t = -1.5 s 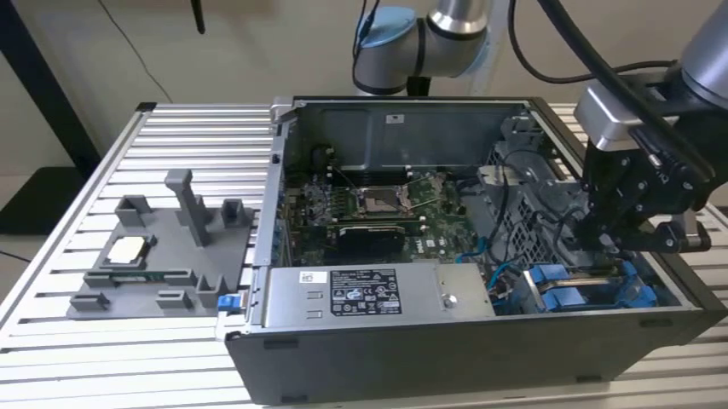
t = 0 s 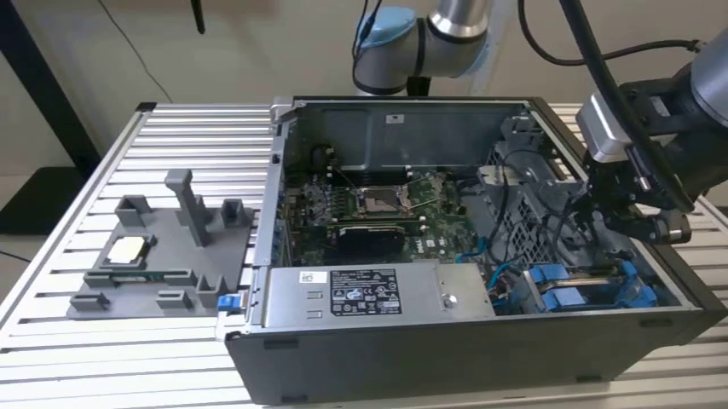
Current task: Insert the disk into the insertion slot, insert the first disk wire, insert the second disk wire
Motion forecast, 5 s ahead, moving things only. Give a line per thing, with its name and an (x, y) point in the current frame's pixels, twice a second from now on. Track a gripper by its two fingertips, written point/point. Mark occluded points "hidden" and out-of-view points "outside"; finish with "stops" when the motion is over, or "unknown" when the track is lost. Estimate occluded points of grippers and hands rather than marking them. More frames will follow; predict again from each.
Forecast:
gripper: (578, 207)/(583, 218) (582, 213)/(584, 219) (577, 220)/(579, 225) (575, 231)/(578, 237) (574, 241)/(577, 247) (582, 244)/(585, 250) (583, 248)/(586, 254) (584, 252)/(587, 258) stops

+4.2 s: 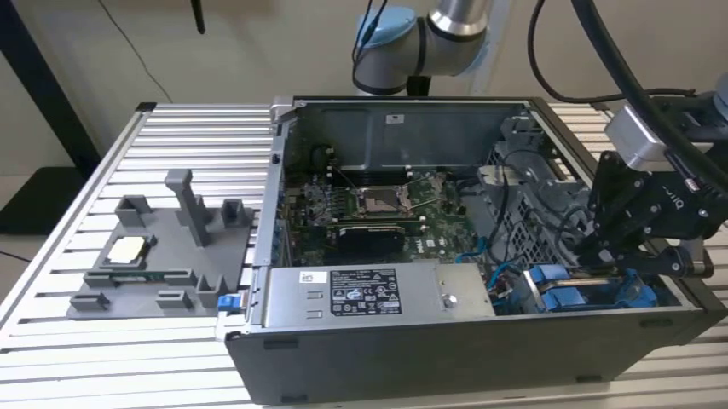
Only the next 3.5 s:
gripper: (584, 254)/(587, 260) (583, 257)/(586, 262) (582, 255)/(585, 261) (583, 257)/(585, 262) (581, 261)/(583, 266) (583, 254)/(587, 263) (592, 239)/(598, 251) (599, 234)/(606, 246)

